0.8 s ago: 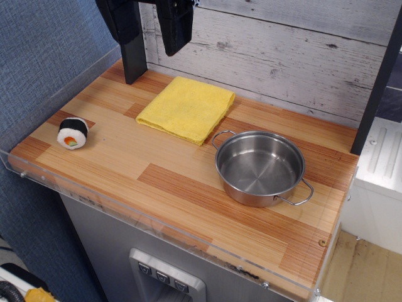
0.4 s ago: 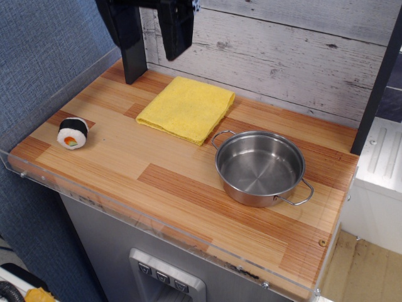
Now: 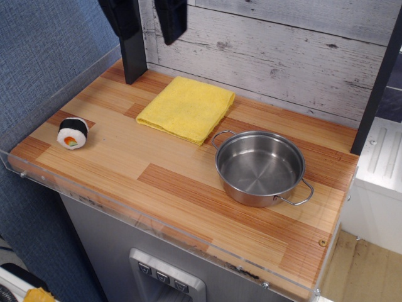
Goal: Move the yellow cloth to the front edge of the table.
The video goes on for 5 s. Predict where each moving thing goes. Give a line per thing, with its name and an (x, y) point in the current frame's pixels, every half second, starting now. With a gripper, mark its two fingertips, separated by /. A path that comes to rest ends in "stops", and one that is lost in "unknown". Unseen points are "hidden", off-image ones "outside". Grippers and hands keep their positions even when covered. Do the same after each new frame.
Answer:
yellow cloth: (187, 109) (187, 109) (187, 109) (187, 109) (187, 109) (187, 109) (187, 109) (185, 111) (173, 127) (157, 148) (141, 169)
black robot gripper: (126, 39)/(172, 43) (111, 26)/(151, 30) (120, 49)/(159, 54) (135, 70)/(172, 76) (151, 90)/(188, 96) (163, 106)/(198, 115) (168, 114)/(202, 126) (166, 117)/(199, 129) (153, 133)/(186, 146) (136, 154)/(170, 168) (119, 175)/(154, 190)

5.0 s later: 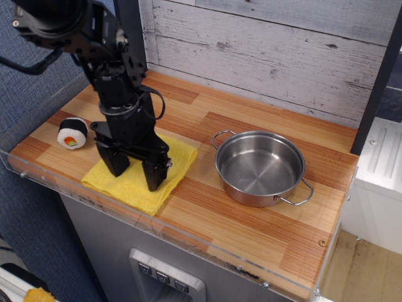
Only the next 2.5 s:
yellow cloth: (141, 169) (137, 172) stops
black robot gripper: (119, 175)/(154, 190) (110, 155)/(148, 167) (109, 120)/(150, 129) (120, 61)/(163, 69) (124, 49)/(169, 57) (127, 48)/(173, 57)

